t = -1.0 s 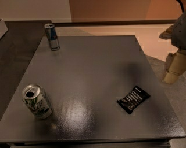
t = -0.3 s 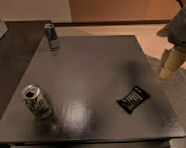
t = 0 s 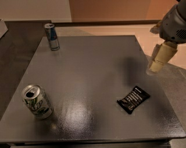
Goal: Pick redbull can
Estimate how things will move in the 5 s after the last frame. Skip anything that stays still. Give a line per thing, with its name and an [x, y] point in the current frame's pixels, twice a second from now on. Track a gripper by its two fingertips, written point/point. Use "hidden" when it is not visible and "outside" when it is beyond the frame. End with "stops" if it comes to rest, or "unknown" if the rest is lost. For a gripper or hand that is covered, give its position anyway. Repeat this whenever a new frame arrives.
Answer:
robot gripper: [151, 73]/[151, 30] [139, 62]/[143, 24] [128, 53]/[135, 18] [113, 44]/[124, 11] [99, 35]/[112, 4] [85, 33]/[100, 5] [76, 33]/[93, 10] [72, 32]/[89, 12] [70, 32]/[87, 13] [63, 35]/[80, 17] [56, 37]/[73, 20]

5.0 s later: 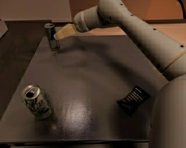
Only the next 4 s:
blue and silver Red Bull can: [52, 37] [52, 37] [52, 37] [52, 37] [53, 36] [54, 33] [55, 27] [56, 22] [56, 16]
robot gripper: [56, 37]/[73, 20] [50, 38]/[67, 22] [45, 38]/[61, 23] [44, 37]/[57, 24] [45, 34]/[53, 26] [46, 30]/[50, 24] [46, 25]/[51, 18] [47, 19]/[52, 12] [47, 13]/[52, 6]

